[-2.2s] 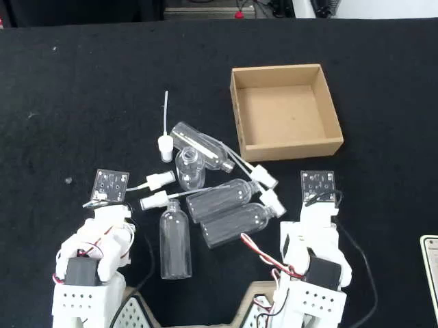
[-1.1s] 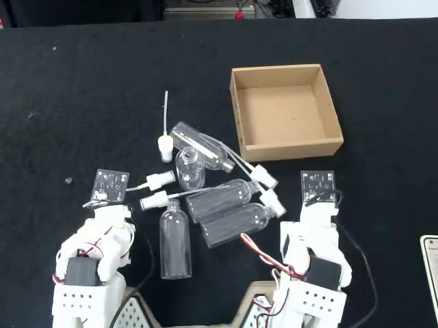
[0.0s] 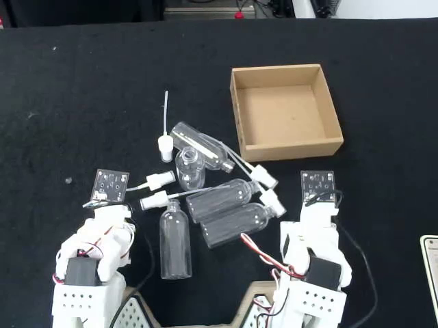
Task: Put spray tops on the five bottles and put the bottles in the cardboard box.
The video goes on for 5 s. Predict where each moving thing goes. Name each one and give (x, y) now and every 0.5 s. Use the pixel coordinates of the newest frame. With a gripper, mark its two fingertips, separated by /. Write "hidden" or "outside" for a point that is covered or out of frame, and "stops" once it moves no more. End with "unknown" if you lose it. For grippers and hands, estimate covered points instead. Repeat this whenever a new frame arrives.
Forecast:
right gripper: (303, 220)/(311, 220) (305, 186)/(313, 186) (298, 179)/(314, 175) (274, 169)/(299, 159) (223, 179)/(253, 163) (190, 193)/(223, 172) (181, 184)/(216, 164) (178, 174)/(209, 154) (176, 172)/(208, 153) (173, 166)/(203, 151) (170, 165)/(198, 152)

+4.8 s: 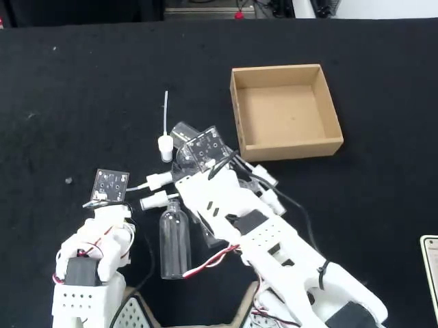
clear plastic bottle: (188, 169) (183, 169) (194, 161) (282, 170) (322, 180) (339, 184) (324, 179) (308, 178) (299, 184) (296, 188) (295, 191)
left gripper: (114, 219)/(120, 220) (114, 219)/(120, 220) (114, 219)/(120, 220) (114, 219)/(120, 220) (114, 219)/(120, 220) (112, 218)/(119, 219) (94, 208)/(103, 208) (87, 178)/(104, 178) (115, 146)/(146, 150) (131, 129)/(170, 133) (124, 124)/(166, 126)
right gripper: (172, 164)/(201, 152) (166, 167)/(193, 153) (177, 157)/(205, 144) (265, 163)/(295, 156) (305, 173)/(336, 171) (321, 178)/(352, 178) (307, 173)/(338, 171) (291, 174)/(322, 169) (281, 181)/(312, 174) (279, 185)/(310, 179) (278, 187)/(309, 182)

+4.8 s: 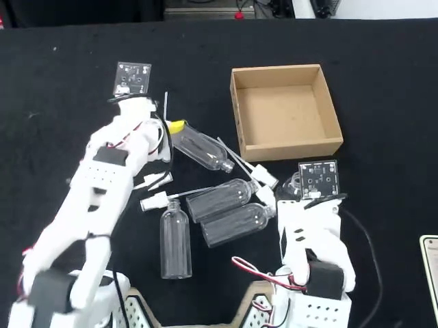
white spray top: (165, 137) (158, 132) (154, 128) (154, 129) (148, 131) (103, 151) (78, 161) (78, 161) (89, 163) (83, 166) (83, 166)
left gripper: (141, 119)/(185, 122) (99, 131)/(138, 131) (89, 132)/(126, 127) (122, 120)/(160, 112) (133, 131)/(164, 126) (97, 147)/(114, 142) (53, 140)/(76, 136) (40, 156)/(72, 173) (93, 146)/(126, 148) (83, 148)/(117, 163) (88, 152)/(113, 165)

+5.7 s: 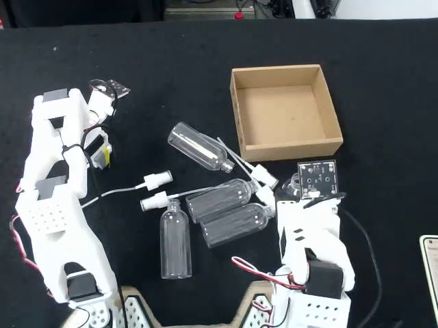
clear plastic bottle: (295, 191) (266, 181) (237, 172) (209, 163) (206, 170) (205, 171) (206, 171) (206, 171) (208, 172) (217, 161) (234, 131)
white spray top: (82, 166) (97, 147) (111, 128) (126, 109) (145, 113) (175, 116) (188, 122) (200, 141) (211, 161) (221, 150) (239, 119)
left gripper: (94, 157)/(107, 167) (101, 136)/(117, 142) (107, 115)/(128, 117) (114, 94)/(138, 92) (127, 98)/(159, 96) (157, 100)/(190, 102) (173, 104)/(203, 109) (191, 117)/(221, 127) (199, 124)/(233, 141) (185, 120)/(220, 134) (173, 126)/(205, 136)
right gripper: (278, 187)/(309, 182) (248, 180)/(278, 168) (218, 172)/(248, 154) (188, 165)/(218, 139) (187, 171)/(216, 148) (186, 172)/(216, 150) (186, 172)/(216, 150) (186, 172)/(216, 150) (188, 174)/(218, 149) (198, 162)/(228, 138) (216, 127)/(246, 111)

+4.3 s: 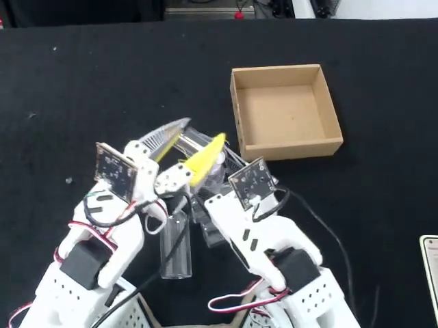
clear plastic bottle: (210, 174) (227, 143) (245, 112) (262, 81) (260, 82) (257, 82) (252, 82) stops
white spray top: (214, 163) (232, 131) (250, 100) (268, 68) (264, 67) (261, 66) (256, 66) (250, 66) (254, 65) stops
left gripper: (190, 118)/(225, 133) (178, 123)/(211, 135) (165, 129)/(197, 137) (153, 134)/(183, 139) (153, 134)/(183, 139) (153, 134)/(183, 139) (153, 134)/(183, 139) (153, 134)/(183, 139) (153, 134)/(183, 139) (156, 134)/(186, 141) (158, 134)/(188, 142)
right gripper: (190, 176)/(220, 148) (209, 141)/(239, 122) (227, 106)/(257, 95) (246, 71)/(276, 69) (245, 71)/(275, 69) (244, 72)/(273, 69) (239, 72)/(269, 69) (234, 74)/(263, 70) (233, 73)/(265, 69) stops

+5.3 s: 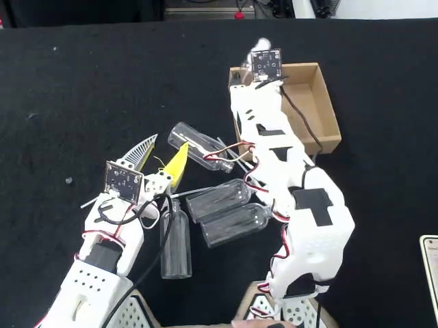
clear plastic bottle: (237, 225) (237, 225) (237, 225) (237, 225) (237, 225) (237, 225) (239, 225) (247, 228) (249, 229) (252, 227) (264, 217)
left gripper: (158, 134)/(188, 142) (158, 134)/(188, 142) (158, 134)/(188, 142) (158, 134)/(188, 142) (158, 134)/(188, 142) (158, 134)/(188, 142) (158, 134)/(188, 142) (158, 134)/(188, 142) (158, 134)/(188, 142) (148, 131)/(179, 137) (148, 131)/(179, 137)
right gripper: (234, 72)/(271, 69) (235, 83)/(277, 77) (247, 77)/(285, 75) (261, 99)/(297, 97) (261, 145)/(293, 141) (246, 195)/(276, 186) (250, 214)/(278, 204) (267, 230)/(290, 211) (252, 243)/(262, 214) (251, 241)/(257, 215) (259, 229)/(270, 203)

